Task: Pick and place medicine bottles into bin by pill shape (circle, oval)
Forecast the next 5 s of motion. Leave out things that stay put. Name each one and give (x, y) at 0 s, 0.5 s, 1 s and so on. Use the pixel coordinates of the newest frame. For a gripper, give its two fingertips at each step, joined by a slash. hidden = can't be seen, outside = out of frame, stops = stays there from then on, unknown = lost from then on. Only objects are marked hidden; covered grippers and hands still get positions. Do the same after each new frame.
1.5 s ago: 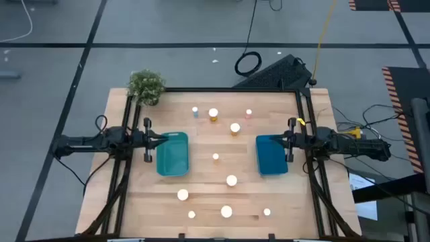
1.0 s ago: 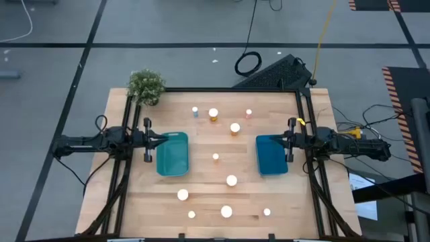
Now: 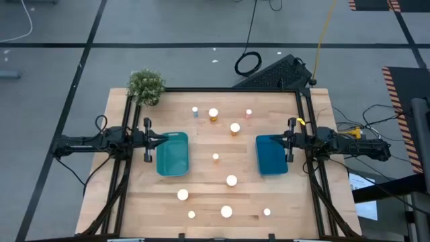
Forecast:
robot's right gripper: (268, 139)/(268, 139) (268, 139)/(268, 139) (268, 139)/(268, 139) (268, 139)/(268, 139) (268, 139)/(268, 139) (268, 139)/(268, 139) (268, 139)/(268, 139) (271, 136)/(271, 136) (274, 127)/(274, 127) (265, 125)/(265, 125) (261, 127)/(261, 127)

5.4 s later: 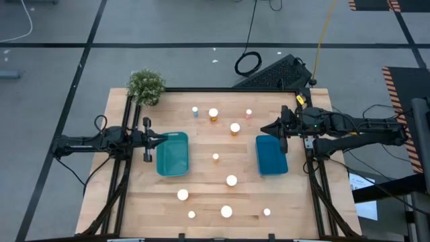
robot's left gripper: (168, 138)/(168, 139) (167, 136)/(167, 137) (163, 128)/(163, 129) (174, 124)/(174, 126) (186, 137)/(186, 139) (186, 136)/(186, 137) (186, 136)/(186, 137) (186, 135)/(186, 137) (186, 131)/(186, 133) stops
robot's right gripper: (260, 130)/(260, 130) (256, 139)/(256, 139) (256, 139)/(256, 139) (253, 136)/(253, 136) (247, 139)/(247, 139) (238, 134)/(238, 134) (236, 117)/(237, 115) (238, 111)/(241, 103) (240, 113)/(242, 103) (243, 115)/(245, 105) (245, 115)/(247, 105)

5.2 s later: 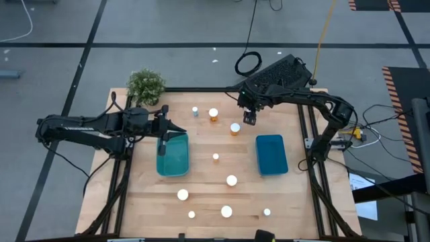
robot's right gripper: (244, 114)/(247, 105) (245, 116)/(248, 107) (246, 115)/(248, 109) (248, 115)/(249, 111) (249, 119)/(251, 115) (254, 131)/(256, 126) (269, 139)/(272, 135) (276, 144)/(279, 140) (274, 146)/(277, 142) stops

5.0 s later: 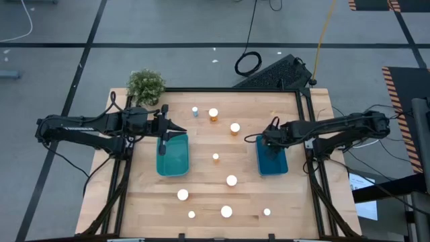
robot's left gripper: (187, 130)/(187, 132) (187, 130)/(187, 132) (188, 133)/(188, 134) (204, 146)/(203, 154) (215, 153)/(213, 163) (217, 153)/(215, 162) stops
robot's right gripper: (272, 145)/(277, 139) (266, 137)/(271, 131) (253, 145)/(256, 137) (251, 150)/(254, 140) stops

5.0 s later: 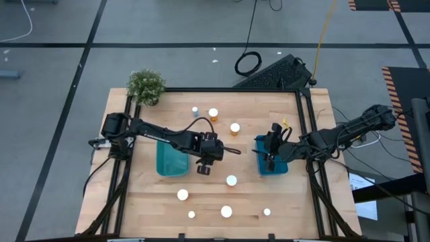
small orange bottle with white cap: hidden hidden (222, 152) (224, 151) (228, 151) (236, 151) (243, 150) (250, 148) stops
robot's left gripper: (216, 153)/(215, 159) (218, 148)/(217, 154) (223, 147)/(222, 153) (224, 147)/(223, 152) (226, 146)/(225, 155) (223, 135)/(224, 149) (234, 144)/(233, 158) (241, 144)/(241, 159) (248, 144)/(249, 158) stops
robot's right gripper: (252, 150)/(254, 140) (236, 151)/(239, 142) (223, 154)/(226, 145) (222, 154)/(224, 147) (224, 153)/(225, 148) (234, 152)/(235, 148) (241, 155)/(241, 150) (247, 150)/(248, 145) stops

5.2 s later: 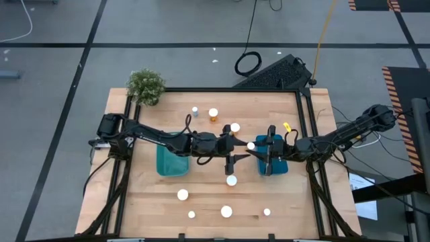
small orange bottle with white cap: (250, 147) (250, 147) (249, 148) (247, 143) (243, 139) (242, 139) (241, 138) (241, 138) (242, 140) hidden hidden
robot's left gripper: (250, 145)/(251, 154) (250, 147)/(250, 153) (249, 146)/(250, 152) (246, 140)/(247, 145) (244, 138)/(245, 143) (241, 136)/(242, 142) (241, 136)/(242, 142) (241, 136)/(242, 142) (240, 137)/(241, 145) (235, 134)/(237, 147) (235, 133)/(236, 146)
robot's right gripper: (246, 150)/(247, 144) (246, 150)/(247, 144) (248, 154)/(249, 141) (253, 148)/(256, 134) (243, 146)/(246, 133) (243, 140)/(245, 132) (243, 139)/(244, 134) (243, 141)/(244, 133) (243, 141)/(244, 135) (256, 143)/(258, 137) (266, 146)/(267, 141)

